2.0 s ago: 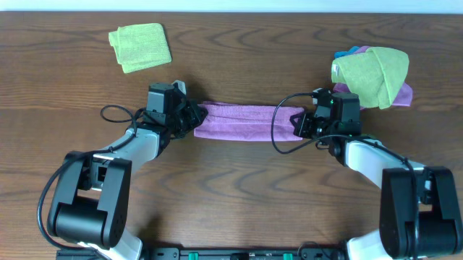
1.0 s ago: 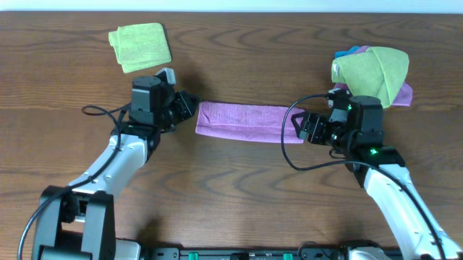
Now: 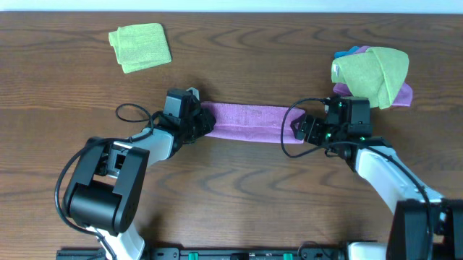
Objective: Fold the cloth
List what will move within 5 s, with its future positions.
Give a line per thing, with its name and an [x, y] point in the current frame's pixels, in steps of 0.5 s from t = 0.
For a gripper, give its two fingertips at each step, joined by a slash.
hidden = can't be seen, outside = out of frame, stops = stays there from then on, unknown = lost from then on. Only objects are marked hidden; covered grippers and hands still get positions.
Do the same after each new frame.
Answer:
purple cloth: [250, 123] [250, 123] [248, 122] [245, 119] [237, 116] [227, 113] [221, 113] stops
robot's left gripper: [215, 121]/[216, 120] [215, 121]/[216, 121] [215, 121]/[216, 121] [216, 118]/[216, 118] [217, 115]/[217, 114] [207, 112]/[208, 112] [181, 106]/[182, 105] [179, 106]/[179, 105] [164, 101]/[164, 101] [157, 110]/[168, 103] [161, 116]/[181, 102]
robot's right gripper: [292, 124]/[314, 132] [288, 119]/[306, 126] [284, 121]/[284, 121] [281, 107]/[281, 107] [259, 103]/[259, 103] [236, 99]/[236, 99] [220, 101]/[220, 101] [213, 100]/[216, 99] [199, 110]/[211, 108] [201, 113]/[221, 109] [244, 127]/[275, 115]

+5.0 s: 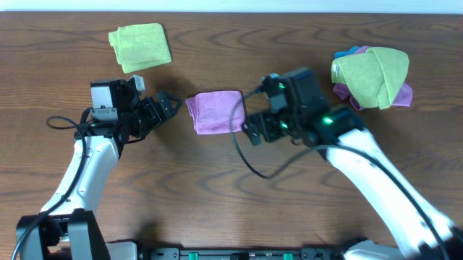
purple cloth: [217, 112] [217, 112] [217, 112] [217, 112] [219, 111] [213, 89] [202, 53] [186, 25] [165, 17] [149, 20] [144, 24]
robot's left gripper: [161, 116]/[181, 102] [173, 124]/[192, 109] [176, 134]/[195, 116] [185, 136]/[202, 117] [198, 131]/[214, 112] [215, 120]/[215, 120] [209, 78]/[210, 78] [177, 7]/[177, 7] [161, 22]/[161, 21] [148, 21]/[148, 21] [136, 26]/[136, 26]
robot's right gripper: [244, 127]/[275, 115] [292, 174]/[327, 162] [301, 190]/[334, 184] stops

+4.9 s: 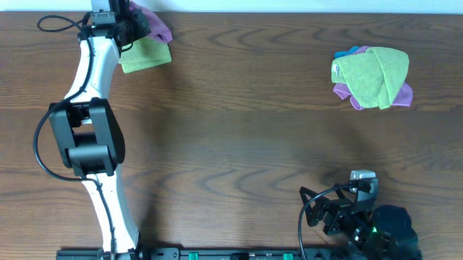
purple cloth: [147, 23] [132, 30] [129, 35] [127, 40] stops
robot's left gripper: [142, 25]/[143, 25] [115, 36]/[126, 30] [107, 44]/[127, 34] [99, 40]/[108, 35] [113, 13]/[114, 13] [139, 43]/[139, 43] [146, 44]/[147, 44] [115, 40]/[147, 30] [120, 70]/[151, 60] [111, 88]/[147, 81] [110, 123]/[147, 117]

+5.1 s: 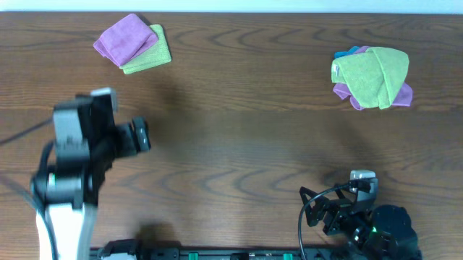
robot's left gripper: [109, 132]/[147, 126] [115, 172]/[151, 168] [122, 181]/[157, 179] [127, 181]/[161, 183] stops
robot's right gripper: [302, 189]/[333, 186] [302, 189]/[333, 186] [302, 189]/[333, 186] [302, 190]/[333, 186] [302, 190]/[333, 186] [306, 187]/[338, 186] [324, 171]/[361, 174] [322, 177]/[359, 177] stops

